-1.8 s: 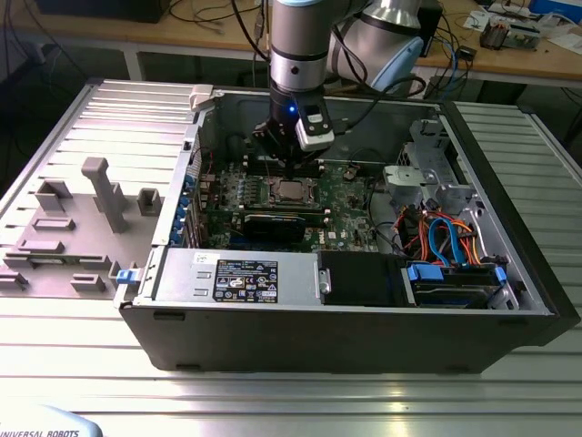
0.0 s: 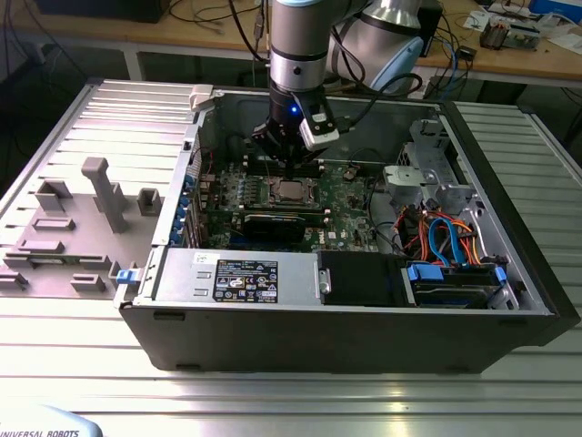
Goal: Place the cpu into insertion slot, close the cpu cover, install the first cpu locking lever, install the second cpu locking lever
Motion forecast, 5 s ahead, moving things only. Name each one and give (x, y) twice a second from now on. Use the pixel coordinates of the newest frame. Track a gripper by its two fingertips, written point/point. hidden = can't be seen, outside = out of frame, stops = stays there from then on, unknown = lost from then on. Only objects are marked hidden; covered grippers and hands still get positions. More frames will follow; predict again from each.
gripper: (289, 177)/(289, 177) (289, 177)/(289, 177) (288, 177)/(288, 177) (286, 177)/(286, 177) (285, 177)/(285, 177) (285, 177)/(285, 177) (283, 177)/(283, 177) (280, 176)/(280, 176) (276, 176)/(276, 176) (269, 176)/(269, 176) (265, 175)/(265, 175)

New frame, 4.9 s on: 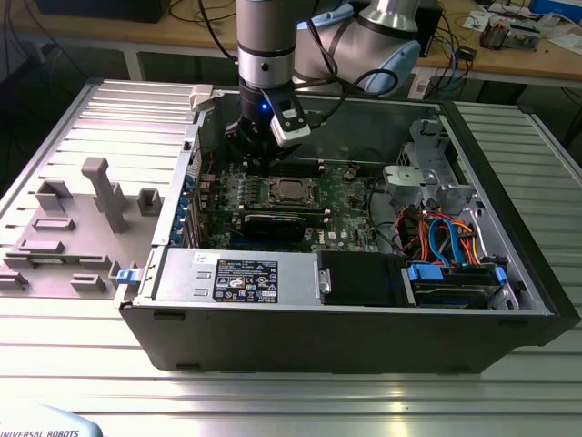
gripper: (265, 175)/(265, 175) (264, 175)/(264, 175) (264, 175)/(263, 175) (263, 175)/(262, 175) (259, 174)/(259, 174) (257, 173)/(257, 173) (257, 170)/(257, 170) (257, 168)/(257, 168) (257, 167)/(256, 167) stops

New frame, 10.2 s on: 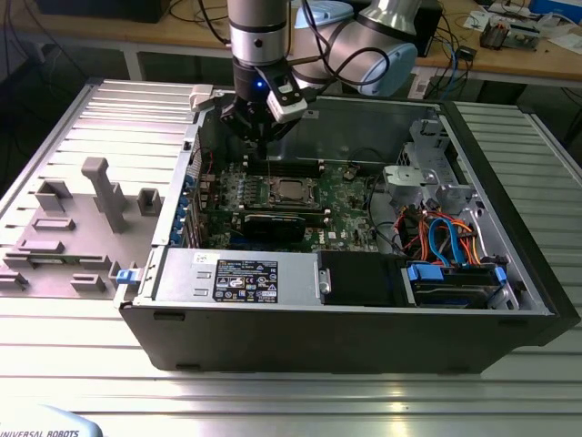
metal CPU locking lever: (269, 168) (269, 168) (269, 168) (270, 168) (270, 168) (270, 168) (271, 168) (273, 168) (284, 169) stops

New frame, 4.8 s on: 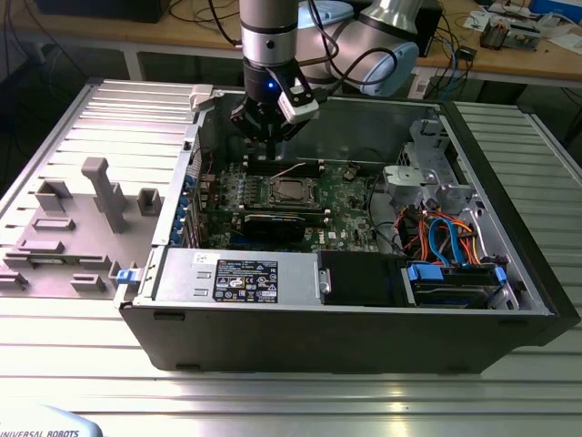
gripper: (271, 158)/(270, 158) (271, 158)/(270, 158) (271, 158)/(271, 158) (277, 164)/(277, 164) (279, 165)/(279, 165) (279, 165)/(279, 165) (279, 165)/(279, 165) (279, 165)/(279, 165) (280, 165)/(280, 165) (284, 165)/(284, 165) (286, 166)/(286, 166)

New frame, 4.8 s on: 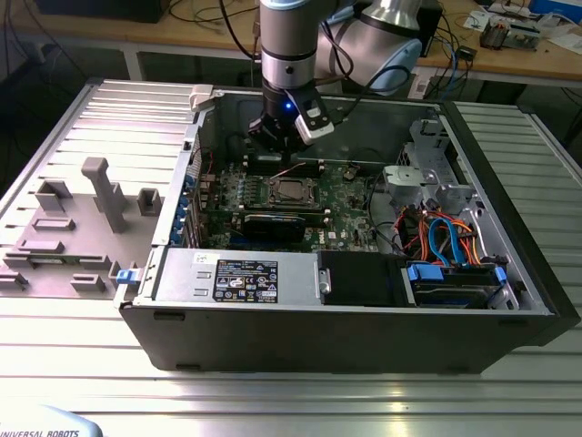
gripper: (286, 166)/(285, 166) (286, 166)/(286, 166) (286, 166)/(286, 166) (287, 167)/(286, 167) (289, 167)/(289, 167) (291, 166)/(290, 166) (293, 166)/(292, 166) (295, 167)/(295, 167) stops

